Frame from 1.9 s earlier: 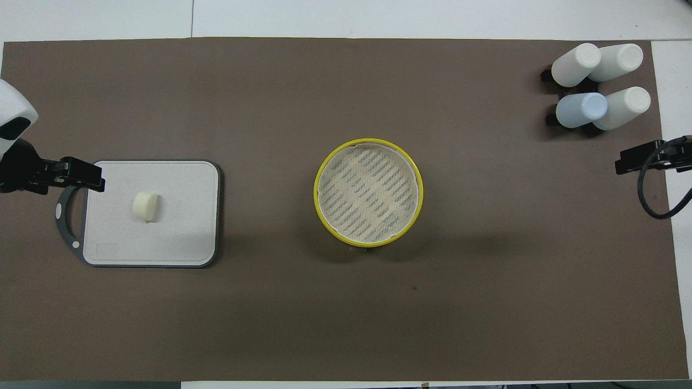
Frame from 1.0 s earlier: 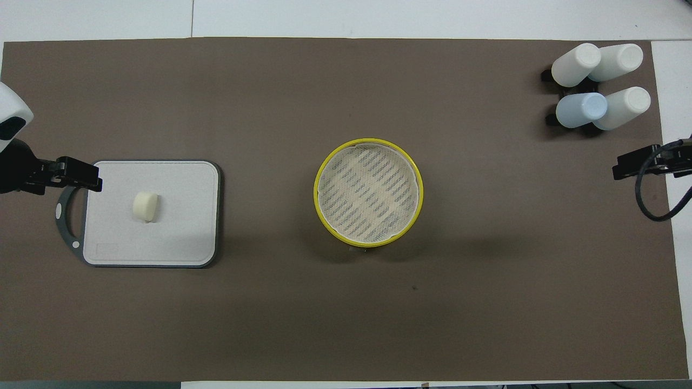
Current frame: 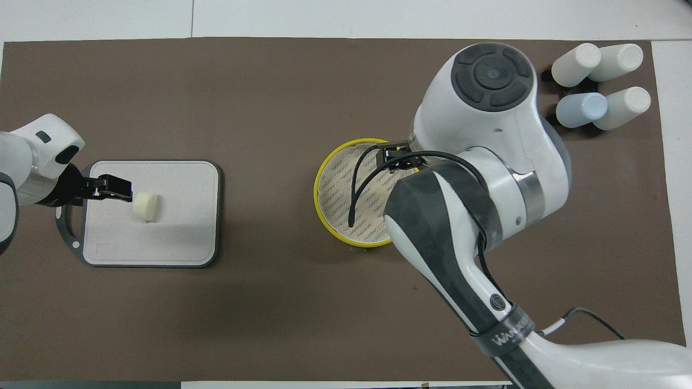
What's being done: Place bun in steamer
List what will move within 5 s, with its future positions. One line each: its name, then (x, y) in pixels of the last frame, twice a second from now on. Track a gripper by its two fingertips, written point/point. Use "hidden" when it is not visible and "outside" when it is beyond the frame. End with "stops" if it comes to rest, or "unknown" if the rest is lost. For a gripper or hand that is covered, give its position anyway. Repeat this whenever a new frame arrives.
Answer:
small white bun: (146, 206) (146, 206) (146, 206) (146, 206) (145, 208) (143, 204) (181, 186) (286, 178) (355, 182) hidden (369, 199)
yellow-rimmed woven steamer lid: (369, 192) (369, 192) (369, 192) (369, 192) (369, 192) (378, 189) hidden (574, 106) (590, 107) (602, 111) (603, 116)
robot's left gripper: (127, 195)/(81, 200) (148, 197)/(106, 201) (156, 197)/(116, 201) (159, 200)/(120, 202) (157, 204)/(128, 205) (153, 203)/(146, 204) (173, 181)/(166, 183) (291, 162)/(283, 166) (367, 177)/(358, 181) (368, 186)/(358, 190) (374, 198)/(360, 203)
robot's right gripper: (442, 164)/(394, 168) (377, 178)/(331, 177) (345, 188)/(303, 187) (334, 185)/(294, 182) (326, 187)/(306, 185) (322, 188)/(318, 187) (391, 139)/(386, 138) (491, 105)/(486, 105) (541, 98)/(536, 97) (547, 104)/(543, 104) (546, 113)/(541, 112)

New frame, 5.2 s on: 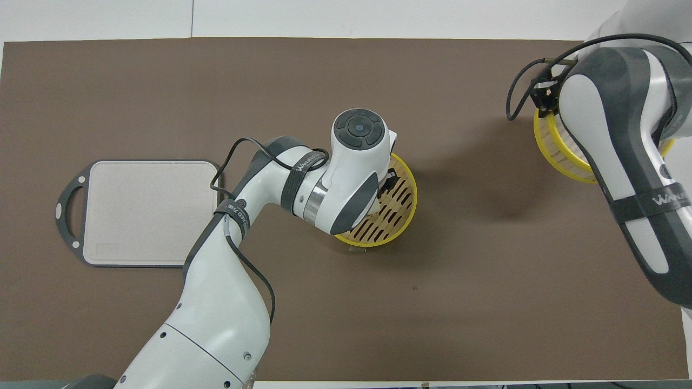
yellow-rimmed woven steamer lid: (603, 117) (574, 121) (493, 148) (403, 183) (384, 193) (371, 200) (370, 197) stops
robot's left gripper: (377, 193)/(352, 203) (358, 170)/(321, 187) (223, 124)/(181, 149) (102, 146)/(51, 163) (69, 185)/(17, 198) (68, 195)/(13, 204) (69, 195)/(15, 203) (73, 192)/(19, 200) (76, 184)/(21, 191) stops
robot's right gripper: (546, 113)/(541, 112) (532, 112)/(528, 111) (432, 135)/(428, 134) (348, 170)/(344, 169) (338, 177)/(334, 176) (322, 185)/(318, 184) (321, 179)/(317, 178) (321, 177)/(317, 176) (321, 178)/(317, 176) (341, 182)/(307, 173) (458, 124)/(409, 129)

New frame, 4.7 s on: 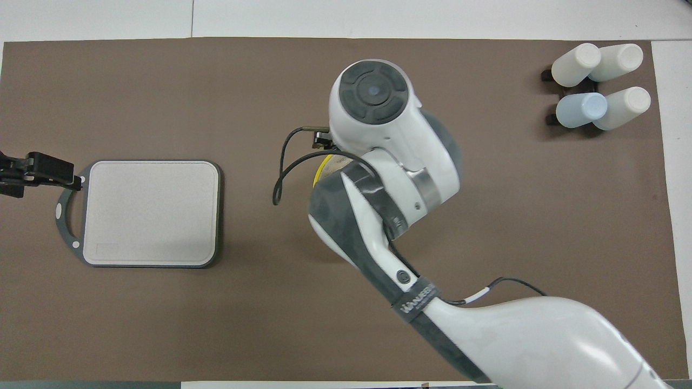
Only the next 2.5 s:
robot's right gripper: (375, 152)/(331, 148) (536, 118)/(484, 127) (641, 147)/(585, 153) (655, 163)/(600, 168) (669, 169)/(612, 173) (671, 167)/(614, 171)

